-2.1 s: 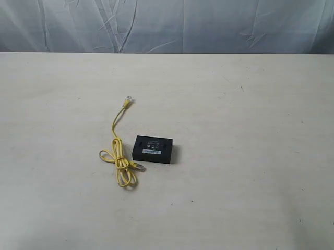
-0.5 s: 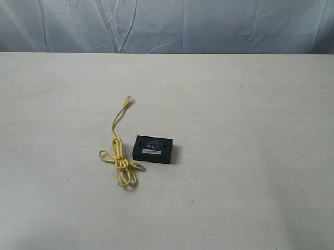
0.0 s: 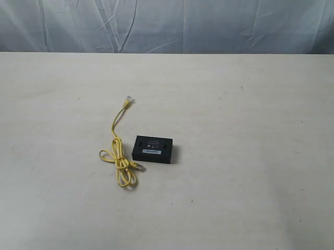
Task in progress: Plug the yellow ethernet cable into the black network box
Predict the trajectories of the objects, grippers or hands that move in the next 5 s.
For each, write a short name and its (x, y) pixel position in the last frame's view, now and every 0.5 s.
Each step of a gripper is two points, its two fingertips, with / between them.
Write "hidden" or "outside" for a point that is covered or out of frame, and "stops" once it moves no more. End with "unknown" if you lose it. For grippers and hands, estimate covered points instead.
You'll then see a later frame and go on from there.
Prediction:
yellow ethernet cable: (120, 155) (120, 155) (120, 155) (120, 155) (120, 155) (120, 155) (120, 155) (120, 155) (120, 155) (119, 154) (106, 155)
robot's left gripper: outside outside outside (1, 62)/(1, 62) (72, 75)/(73, 75) (114, 100)/(114, 100) (122, 93)/(122, 93) (117, 107)/(125, 110) (118, 107)/(128, 112) (119, 112)/(127, 115) (117, 112)/(119, 113)

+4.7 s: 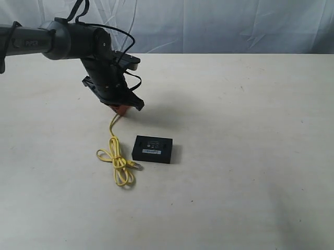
yellow ethernet cable: (118, 154) (98, 156) (76, 173) (54, 190) (39, 189) (29, 185) (31, 184) (36, 183) (42, 183) (45, 186) (50, 190)
black network box: (152, 149) (152, 149) (152, 149) (152, 149) (152, 149) (153, 149) (158, 145) (166, 140) (166, 139) (167, 136) (168, 134)
robot's left gripper: (122, 113)/(123, 114) (112, 105)/(113, 106) (104, 120)/(105, 121) (94, 135)/(95, 136) (83, 132)/(84, 133) (66, 127)/(67, 128) (72, 127)/(73, 128) (84, 125)/(85, 127) (88, 126)/(89, 127) (90, 133)/(91, 134) (106, 135)/(107, 136)
robot's right gripper: outside outside (329, 138)/(329, 138) (215, 128)/(215, 128) (146, 146)/(146, 146) (124, 142)/(124, 142) (137, 152)/(137, 152) (163, 135)/(163, 135) (143, 137)/(143, 137) (154, 145)/(154, 145) (173, 122)/(173, 122)

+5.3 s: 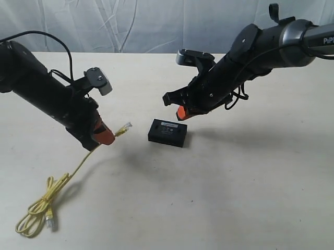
yellow ethernet cable: (53, 192) (52, 193) (52, 191) (64, 194) (78, 196) (74, 194) (74, 192) (77, 190) (80, 188) stops
robot's left gripper: (113, 141)/(114, 142) (111, 143)/(112, 144) (117, 154)/(117, 155) (131, 157)/(132, 159) (133, 153)/(134, 154) (143, 161)/(143, 162) (122, 144)/(122, 145) (130, 148)/(130, 149) (136, 150)/(137, 151) stops
robot's right gripper: (178, 118)/(178, 118) (178, 130)/(178, 130) (188, 129)/(188, 129) (187, 128)/(187, 128) (187, 127)/(187, 127) (188, 131)/(188, 131) (184, 128)/(184, 128) (183, 126)/(183, 126) (180, 125)/(180, 125) stops

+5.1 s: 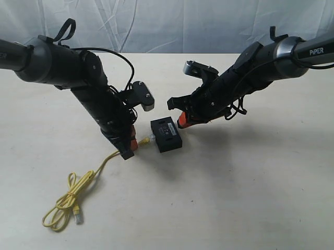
robot's left gripper: (135, 150)/(135, 151) (135, 149)/(135, 151) (137, 149)/(137, 151) (138, 147)/(139, 148) (138, 147)/(139, 149) (138, 147)/(139, 148) (138, 147)/(139, 148) (136, 142)/(139, 154) (128, 130)/(131, 139) (96, 119)/(97, 119) (42, 88)/(42, 88)
robot's right gripper: (179, 125)/(179, 125) (171, 129)/(171, 129) (171, 131)/(171, 131) (182, 127)/(182, 127) (174, 133)/(174, 133) (176, 129)/(176, 129) (186, 121)/(186, 121) (186, 121)/(186, 121) (185, 125)/(185, 125) (192, 114)/(192, 114) (254, 108)/(254, 108)

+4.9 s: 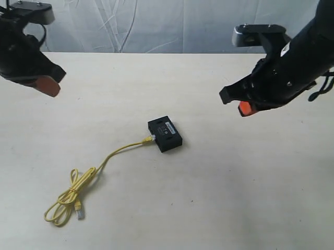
robot's left gripper: (58, 93)/(58, 93) outside outside outside outside outside outside outside outside outside outside
robot's right gripper: (240, 113)/(240, 113) (325, 121)/(325, 121) outside outside outside outside outside outside stops

